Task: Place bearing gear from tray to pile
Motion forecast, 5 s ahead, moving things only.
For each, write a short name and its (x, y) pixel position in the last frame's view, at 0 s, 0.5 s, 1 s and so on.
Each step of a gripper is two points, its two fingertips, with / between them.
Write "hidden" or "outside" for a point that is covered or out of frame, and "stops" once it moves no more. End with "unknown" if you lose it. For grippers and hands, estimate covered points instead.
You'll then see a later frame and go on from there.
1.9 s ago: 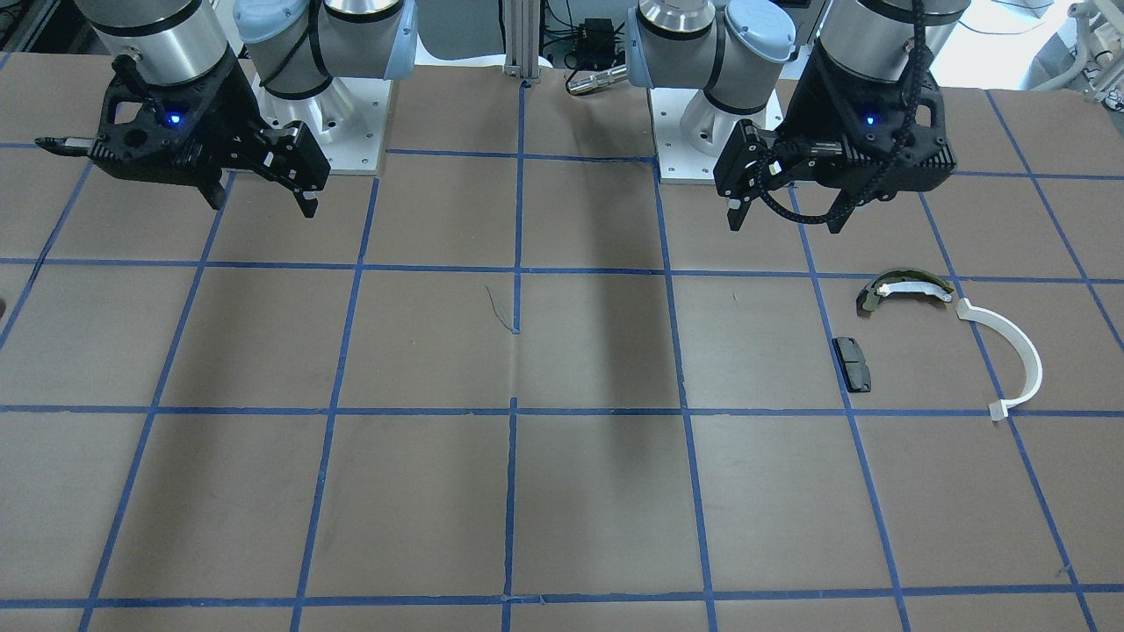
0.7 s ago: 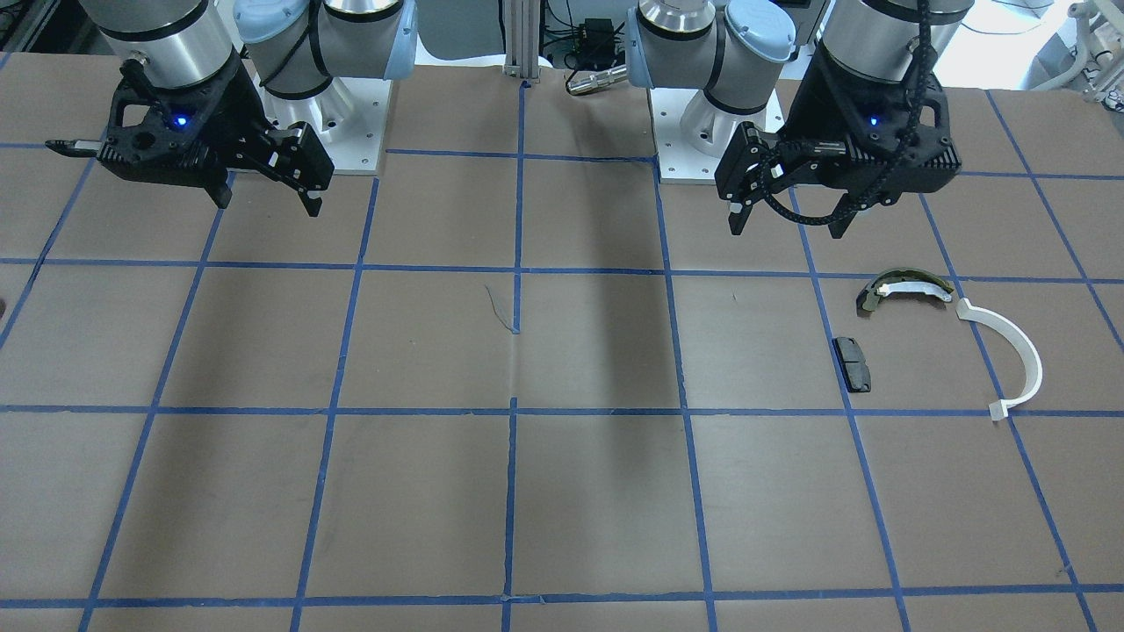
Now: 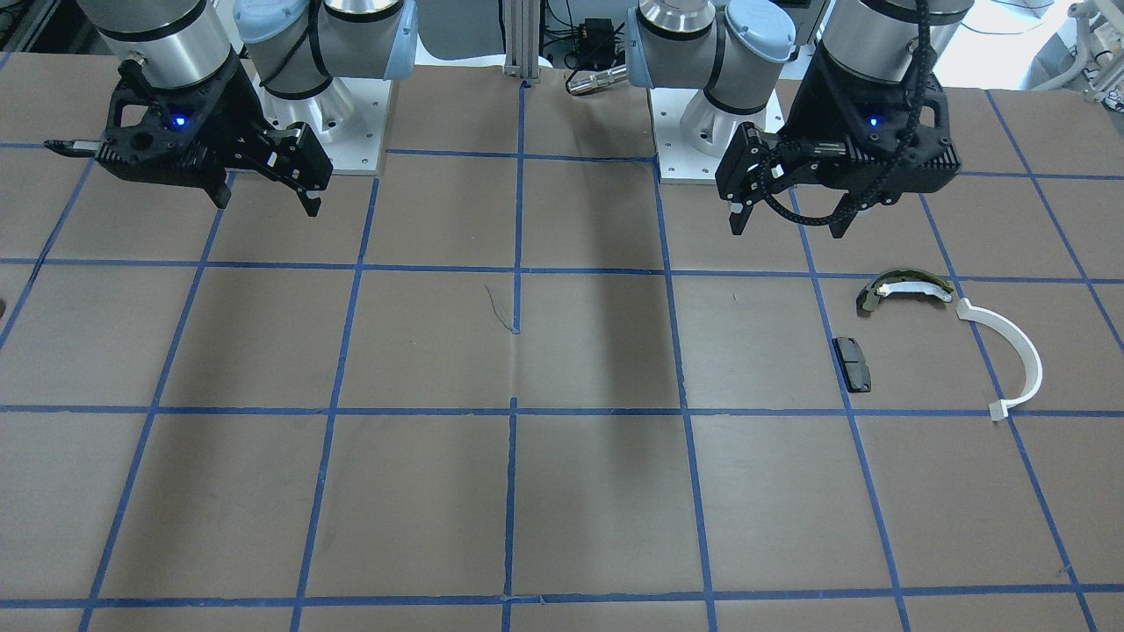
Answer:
robot's right gripper: (312, 210)/(230, 202) (313, 206)/(231, 198) (297, 207)/(214, 198) (210, 203)/(124, 195) (78, 191)/outside outside outside outside outside outside outside

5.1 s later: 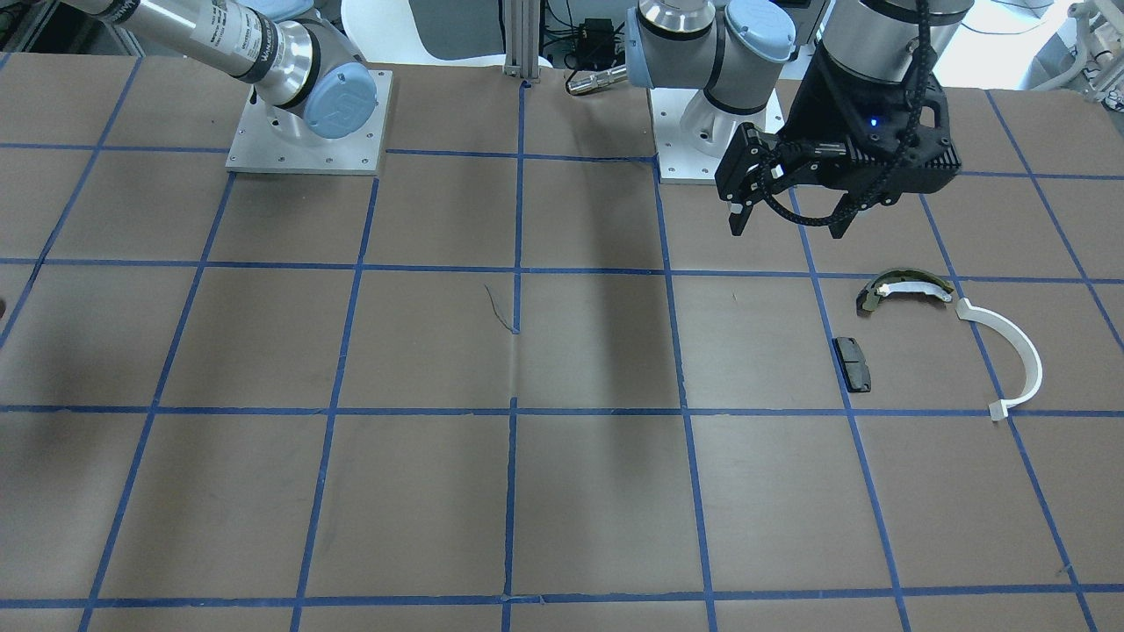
robot's left gripper: (829, 233)/(738, 230) (829, 232)/(738, 230) (830, 232)/(739, 230) (830, 232)/(739, 230) (830, 232)/(739, 230) (830, 232)/(739, 229) (830, 232)/(739, 229) (830, 232)/(739, 229) (828, 232)/(738, 229) (813, 265)/(727, 262) (741, 296)/(663, 289)
robot's right gripper: outside outside outside outside outside (5, 452)/outside (213, 466)/(191, 466) (393, 426)/(374, 424) (484, 383)/(466, 381) (523, 370)/(506, 367) (524, 364)/(508, 362)

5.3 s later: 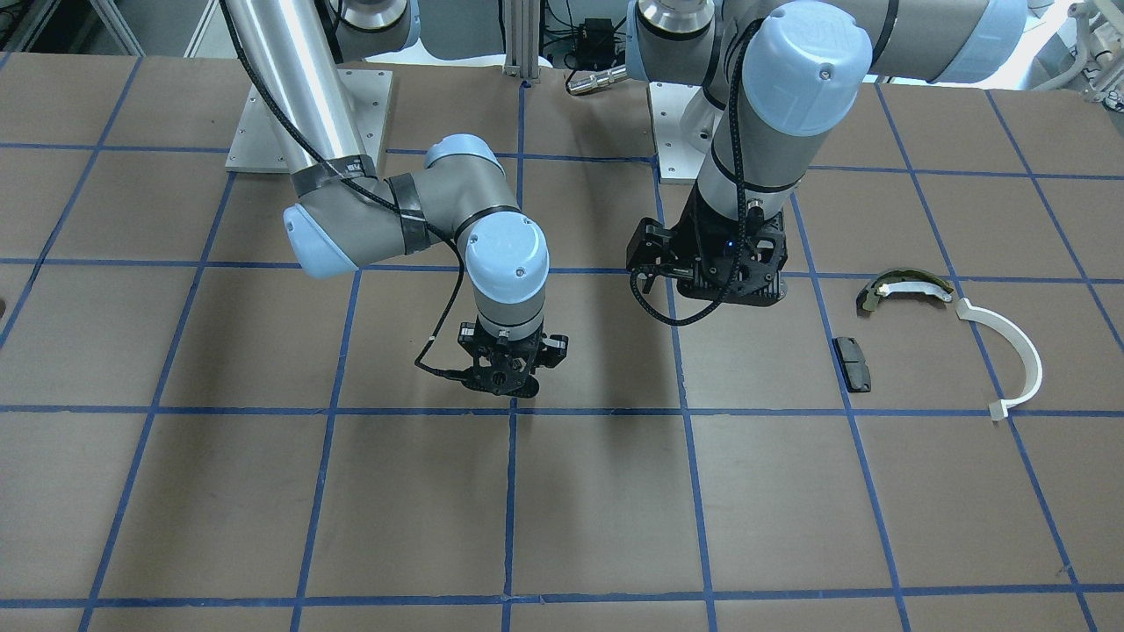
robot's left gripper: (724, 297)/(648, 288) (713, 300)/(640, 292) (633, 322)/(566, 322) (534, 355)/(471, 358) (534, 365)/(474, 372) (536, 370)/(484, 376) (519, 371)/(503, 373) (587, 369)/(571, 373) (753, 384)/(738, 388) (888, 356)/(872, 358) (915, 348)/(900, 348)
robot's right gripper: (531, 364)/(495, 359) (473, 355)/(407, 348) (291, 360)/(219, 352) (93, 336)/(15, 338) outside outside outside outside outside outside outside

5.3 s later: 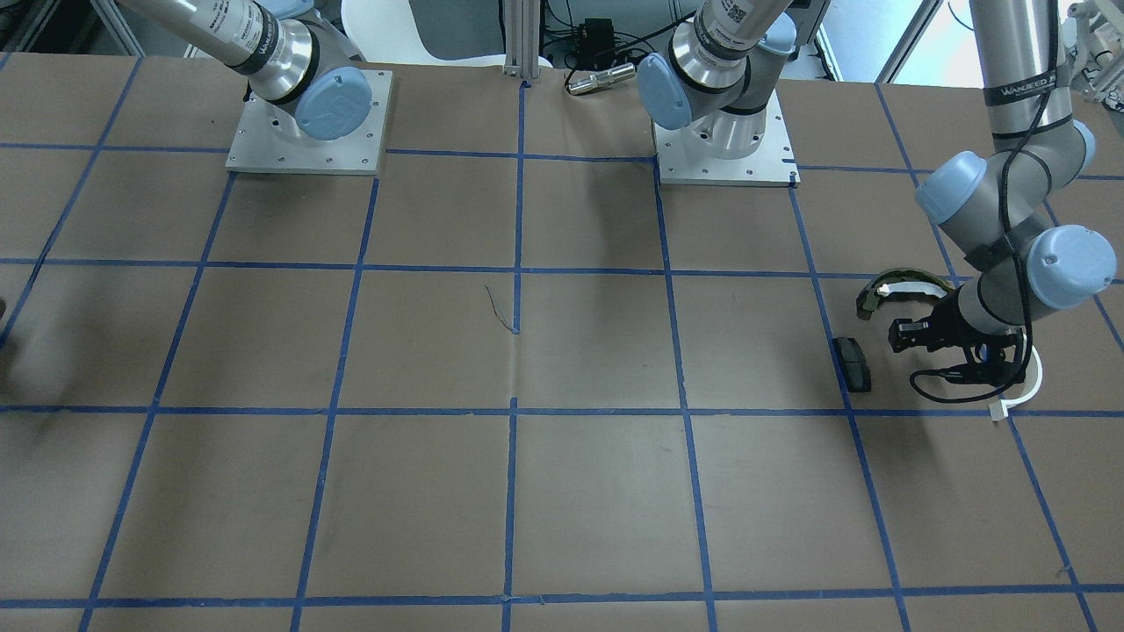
robot's left gripper: (920, 348)/(898, 348) (944, 347)/(886, 348) (905, 356)/(844, 359) (823, 358)/(757, 367) (787, 312)/(703, 313) (792, 277)/(702, 276) stops
robot's right gripper: outside outside outside outside outside outside outside outside (26, 329)/(19, 339) (216, 363)/(208, 372) (392, 363)/(385, 370)

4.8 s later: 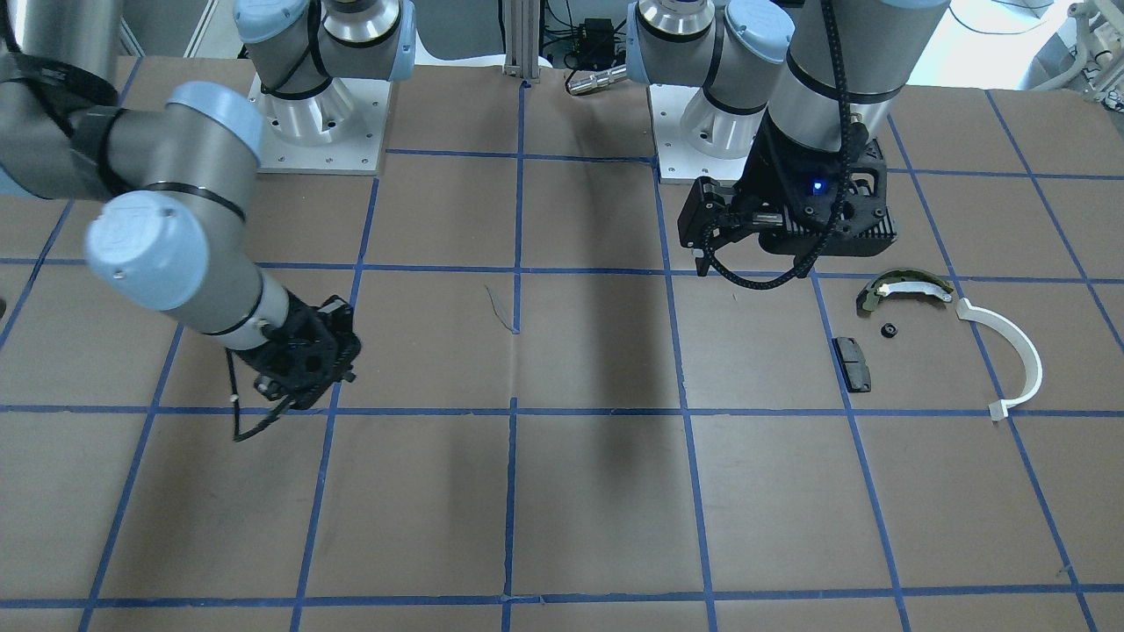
robot's left gripper: (793, 271)/(704, 270) (790, 276)/(701, 274) (790, 276)/(701, 274) (785, 280)/(697, 279) (774, 283)/(689, 282) (714, 286)/(633, 287) (602, 327)/(535, 336) (581, 344)/(521, 354) (570, 357)/(516, 364) (550, 358)/(535, 360) (560, 351)/(544, 353)
robot's right gripper: (344, 364)/(337, 373) (472, 351)/(465, 358) (515, 337)/(508, 343) (529, 342)/(522, 348) (539, 335)/(507, 364) (441, 331)/(380, 363) (286, 305)/(209, 311) (198, 237)/(119, 216) (249, 215)/(170, 189) (287, 214)/(209, 188) (290, 215)/(214, 189)

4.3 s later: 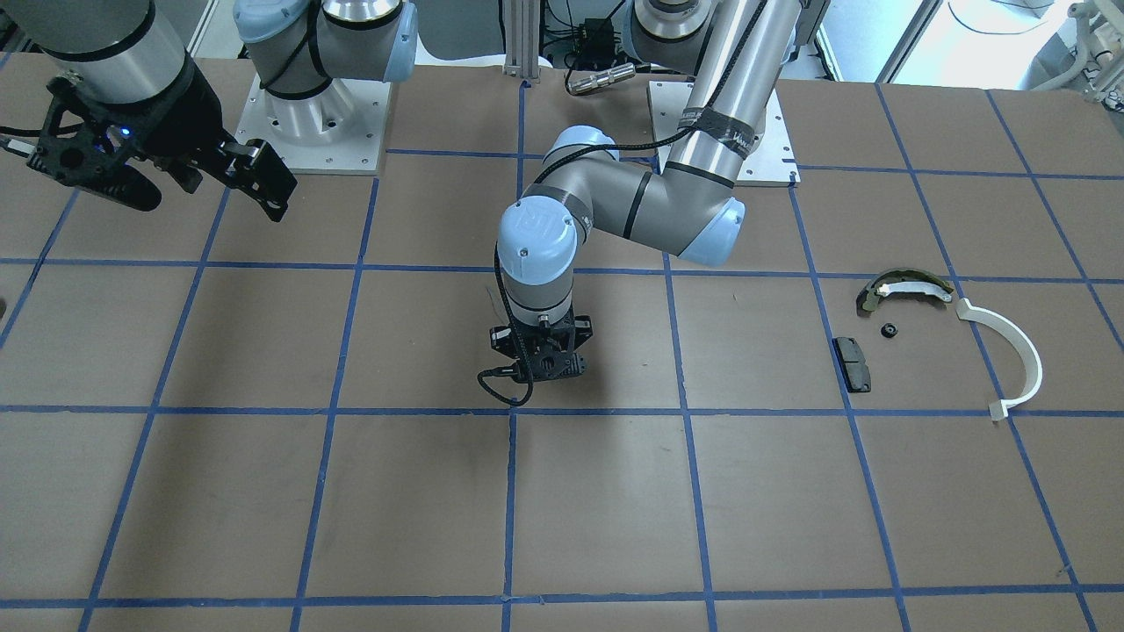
robot's left gripper: (554, 359)/(530, 362) (550, 355)/(534, 357) (627, 358)/(610, 361) (818, 374)/(801, 376) (936, 360)/(920, 360) (947, 355)/(928, 356) (983, 348)/(924, 350) (979, 337)/(909, 343) (923, 280)/(836, 290) (841, 228)/(751, 235) (818, 231)/(732, 238)
robot's right gripper: (277, 213)/(198, 186) (290, 216)/(214, 190) (290, 210)/(214, 184) (290, 203)/(213, 178) (290, 194)/(212, 170) (294, 190)/(216, 166) stops

